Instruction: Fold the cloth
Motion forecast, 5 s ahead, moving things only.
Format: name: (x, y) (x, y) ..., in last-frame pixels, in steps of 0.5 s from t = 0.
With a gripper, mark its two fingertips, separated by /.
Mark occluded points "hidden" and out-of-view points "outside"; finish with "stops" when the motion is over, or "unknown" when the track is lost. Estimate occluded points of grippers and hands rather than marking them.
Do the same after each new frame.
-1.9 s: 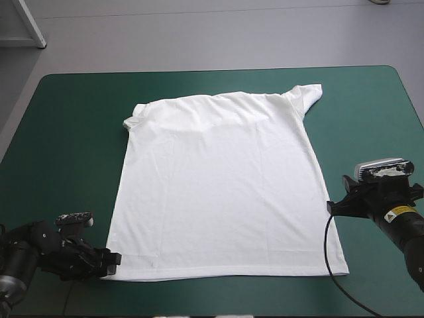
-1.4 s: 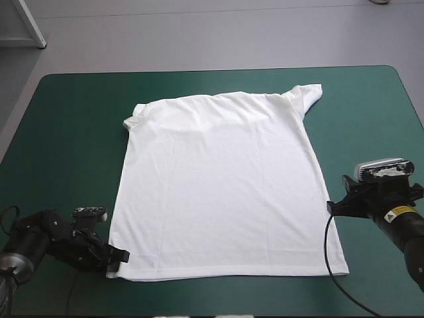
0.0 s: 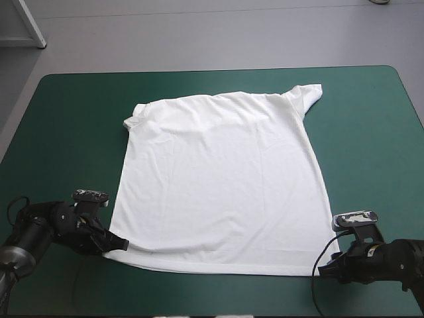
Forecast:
white T-shirt: (225, 186) (225, 186) (225, 186) (223, 173) (218, 136) (214, 77) (212, 65) (211, 88) (212, 78) (214, 38) (214, 63)
left gripper: (115, 246)/(114, 248) (115, 246)/(114, 248) (115, 246)/(114, 248) (110, 216)/(108, 219) (94, 137)/(94, 140) outside outside outside outside outside (105, 46)/(104, 50)
right gripper: (333, 255)/(333, 276) (335, 253)/(334, 274) (331, 255)/(331, 271) (331, 228)/(331, 234) (339, 138)/(339, 143) outside outside outside outside outside (333, 46)/(334, 50)

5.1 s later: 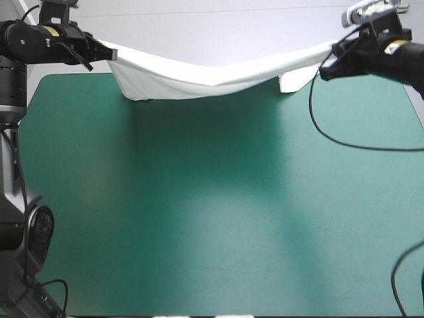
white T-shirt: (213, 75) (222, 136) (221, 155) (220, 174) (220, 180) stops
left gripper: (105, 46)/(104, 50) (115, 167)/(114, 171) (108, 213)/(106, 216) (100, 256)/(98, 259) (103, 235)/(102, 243) (109, 196)/(110, 211) (121, 148)/(123, 167) (132, 148)/(133, 164) (136, 155)/(136, 161) stops
right gripper: (333, 46)/(334, 50) (333, 175)/(333, 179) (334, 217)/(334, 221) (335, 256)/(336, 260) (336, 236)/(337, 246) (338, 199)/(338, 218) (338, 173)/(337, 196) (339, 170)/(336, 193) (331, 167)/(330, 187) (317, 142)/(317, 160) (306, 140)/(307, 158)

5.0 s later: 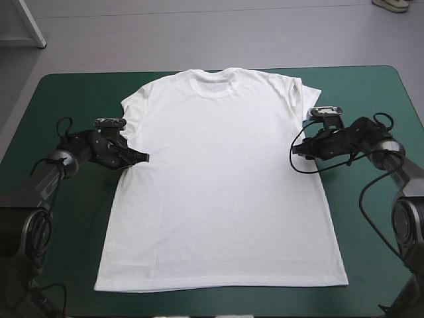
white T-shirt: (219, 183) (219, 183) (219, 183) (219, 179) (219, 149) (218, 119) (216, 88) (215, 89) (217, 114) (225, 147) (227, 176)
left gripper: (136, 158)/(136, 160) (136, 158)/(136, 160) (136, 158)/(136, 160) (134, 153)/(134, 155) (125, 104)/(125, 107) (112, 68)/(112, 71) (98, 32)/(99, 36) (107, 53)/(107, 57) (120, 111)/(119, 115) (121, 168)/(120, 172) (116, 207)/(114, 210)
right gripper: (305, 140)/(307, 158) (302, 150)/(304, 155) (305, 150)/(306, 154) (303, 148)/(304, 151) (307, 90)/(308, 93) (317, 53)/(317, 57) (326, 17)/(327, 20) (320, 35)/(320, 39) (317, 98)/(317, 102) (334, 173)/(334, 177) (341, 218)/(342, 221)

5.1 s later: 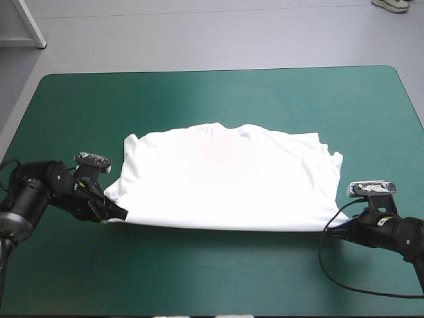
white T-shirt: (227, 180) (224, 200) (224, 203) (224, 205) stops
left gripper: (115, 213)/(113, 216) (111, 243)/(107, 255) (107, 222)/(105, 235) (102, 200)/(102, 214) (100, 186)/(101, 202) (106, 209)/(105, 226) (106, 213)/(105, 218) (108, 190)/(108, 193) (127, 187)/(124, 198) (146, 185)/(141, 203) (144, 188)/(139, 208)
right gripper: (342, 224)/(343, 227) (342, 236)/(343, 240) (346, 208)/(346, 219) (351, 178)/(349, 196) (354, 154)/(350, 178) (350, 155)/(347, 179) (348, 154)/(346, 179) (348, 154)/(346, 179) (347, 159)/(345, 182) (346, 165)/(345, 185) (340, 164)/(340, 182)

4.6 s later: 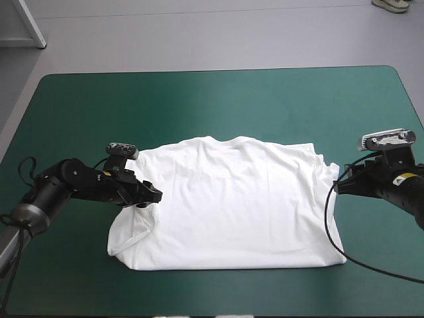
left gripper: (150, 185)/(144, 204) (142, 189)/(137, 209) (135, 194)/(130, 213) (129, 197)/(124, 217) (129, 197)/(123, 216) (128, 197)/(123, 216) (124, 207)/(119, 227) (115, 231)/(111, 250) (117, 242)/(112, 261) (126, 245)/(121, 262) (128, 249)/(124, 261)
right gripper: (346, 166)/(344, 186) (339, 163)/(339, 181) (332, 160)/(333, 177) (324, 159)/(326, 172) (314, 161)/(316, 171) (305, 163)/(306, 169) (298, 167)/(299, 174) (294, 173)/(297, 187) (299, 183)/(302, 200) (309, 195)/(312, 212) (320, 215)/(323, 234)

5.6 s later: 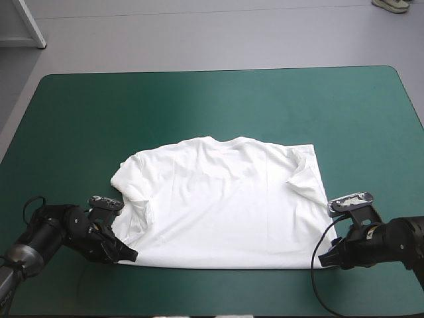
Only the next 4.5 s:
white T-shirt: (224, 207) (224, 207) (224, 207) (224, 207) (223, 216) (219, 191) (219, 183) (219, 178) stops
left gripper: (126, 254)/(124, 258) (126, 254)/(124, 258) (126, 254)/(124, 258) (118, 252)/(117, 255) (108, 260)/(106, 264) (112, 204)/(111, 207) (131, 159)/(130, 162) (128, 147)/(127, 160) (165, 150)/(160, 169) (207, 167)/(202, 181)
right gripper: (333, 242)/(335, 264) (330, 249)/(332, 268) (324, 259)/(325, 263) (329, 258)/(330, 261) (338, 258)/(339, 262) (337, 195)/(337, 199) (311, 155)/(311, 158) (300, 130)/(304, 145) (328, 132)/(329, 151) (337, 145)/(338, 166)

